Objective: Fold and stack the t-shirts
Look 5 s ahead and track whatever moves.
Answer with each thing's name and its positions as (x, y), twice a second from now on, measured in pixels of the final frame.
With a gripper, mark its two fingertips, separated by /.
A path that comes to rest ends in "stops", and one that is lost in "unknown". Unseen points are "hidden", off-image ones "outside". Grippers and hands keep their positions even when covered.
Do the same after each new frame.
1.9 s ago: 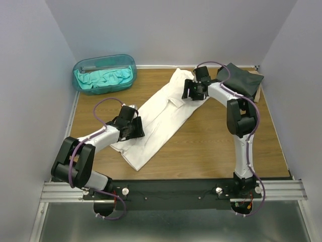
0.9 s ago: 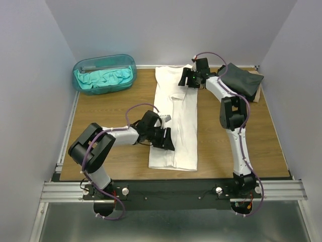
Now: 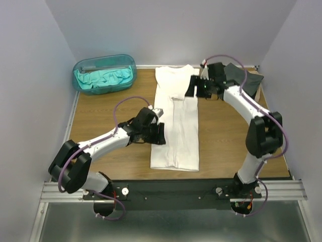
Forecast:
white t-shirt with black print: (176, 119) (176, 119) (176, 119) (176, 119) (176, 119) (176, 120) (176, 118) (176, 111) (176, 104) (176, 100) (176, 100)
robot's left gripper: (158, 141)/(166, 143) (149, 152)/(157, 152) (149, 160)/(156, 160) (151, 163)/(157, 163) (153, 166)/(156, 166) (154, 167)/(154, 167) (154, 165)/(154, 165) (154, 144)/(154, 144) (156, 119)/(156, 119) (158, 102)/(158, 102) (157, 102)/(157, 102)
robot's right gripper: (185, 96)/(196, 97) (193, 148)/(201, 150) (196, 163)/(202, 164) (194, 168)/(200, 170) (196, 169)/(198, 169) (197, 169)/(197, 169) (199, 168)/(199, 168) (196, 144)/(196, 144) (196, 119)/(196, 119) (197, 104)/(197, 104) (194, 103)/(194, 103)

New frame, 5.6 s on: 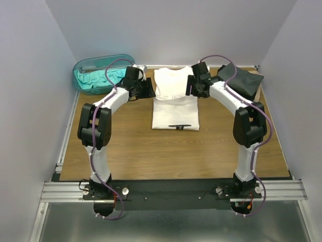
white t-shirt with black print: (176, 99) (176, 99) (176, 99) (176, 106) (178, 118) (179, 129) (179, 135) stops
robot's left gripper: (148, 96)/(155, 96) (147, 122)/(155, 121) (150, 126)/(157, 125) (156, 128)/(156, 128) (153, 138)/(153, 138) (154, 163)/(156, 163) (156, 145)/(165, 144) (149, 130)/(156, 129) (153, 126)/(159, 126) stops
robot's right gripper: (188, 94)/(200, 96) (191, 114)/(202, 116) (194, 125)/(202, 127) (196, 128)/(198, 128) (198, 140)/(198, 140) (202, 165)/(202, 165) (193, 142)/(204, 144) (173, 108)/(179, 108) (158, 99)/(163, 98) (156, 102)/(160, 101) (163, 100)/(163, 100)

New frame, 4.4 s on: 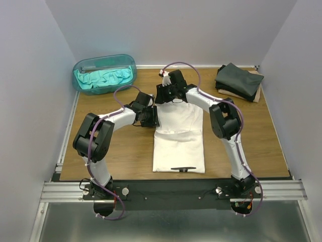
robot's left gripper: (153, 126)/(159, 125) (152, 127)/(158, 127) (152, 129)/(158, 128) (151, 126)/(158, 125) (148, 113)/(156, 113) (148, 137)/(155, 138) (149, 153)/(156, 154) (147, 161)/(153, 162) (149, 163)/(153, 163) (151, 164)/(151, 164) (151, 171)/(151, 171)
robot's right gripper: (155, 102)/(160, 101) (162, 100)/(162, 100) (167, 100)/(167, 100) (162, 98)/(171, 96) (168, 83)/(181, 80) (190, 129)/(203, 131) (197, 160)/(208, 164) (194, 165)/(203, 168) (194, 166)/(201, 169) (196, 168)/(196, 168) (200, 172)/(200, 172)

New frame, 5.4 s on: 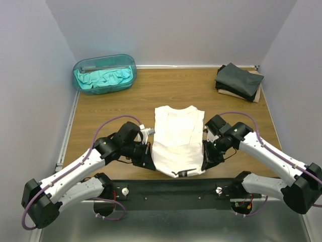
white t-shirt with black print: (179, 141) (179, 132) (182, 129) (183, 124) (183, 121) stops
robot's left gripper: (156, 169)/(156, 169) (160, 147)/(160, 147) (160, 133)/(160, 133) (159, 124)/(159, 124) (156, 119)/(156, 119) (154, 119)/(154, 119) (147, 113)/(154, 111) (149, 119)/(156, 116) (153, 121)/(161, 118) (157, 120)/(161, 119) (160, 119)/(160, 119)
robot's right gripper: (202, 169)/(202, 169) (208, 141)/(208, 141) (210, 121)/(210, 121) (208, 104)/(208, 104) (201, 98)/(201, 98) (196, 98)/(196, 98) (189, 92)/(204, 93) (201, 94)/(212, 97) (197, 105)/(206, 107) (197, 109)/(205, 112) (201, 110)/(207, 114)

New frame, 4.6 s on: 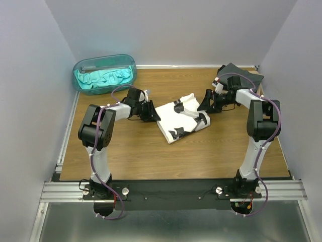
white t-shirt with black print: (182, 119) (183, 118) (183, 118) (182, 117) (185, 109) (195, 93) (205, 80) (213, 71) (222, 61) (231, 65) (235, 72)
robot's left gripper: (158, 120)/(160, 119) (160, 119)/(160, 119) (161, 118)/(161, 118) (161, 118)/(161, 118) (153, 113)/(157, 112) (143, 118)/(147, 116) (143, 119)/(147, 117) stops
robot's right gripper: (198, 110)/(205, 112) (201, 110)/(207, 114) (193, 112)/(199, 114) (189, 115)/(191, 116) (194, 111)/(194, 111) (204, 85)/(204, 85) (212, 69)/(212, 69) (217, 64)/(217, 64) (230, 52)/(230, 52) (240, 53)/(240, 53) (243, 67)/(243, 67)

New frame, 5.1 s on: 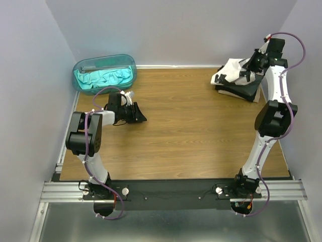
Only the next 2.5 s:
white t-shirt with black print: (235, 73) (240, 83) stops
robot's left gripper: (142, 121)/(146, 120) (140, 124)/(144, 123) (136, 108)/(141, 108) (119, 87)/(126, 86) (110, 91)/(119, 89) (107, 90)/(117, 88)
robot's right gripper: (245, 68)/(245, 68) (249, 70)/(264, 76) (251, 72)/(267, 78) (231, 93)/(245, 98) (224, 110)/(237, 115) (224, 109)/(237, 115)

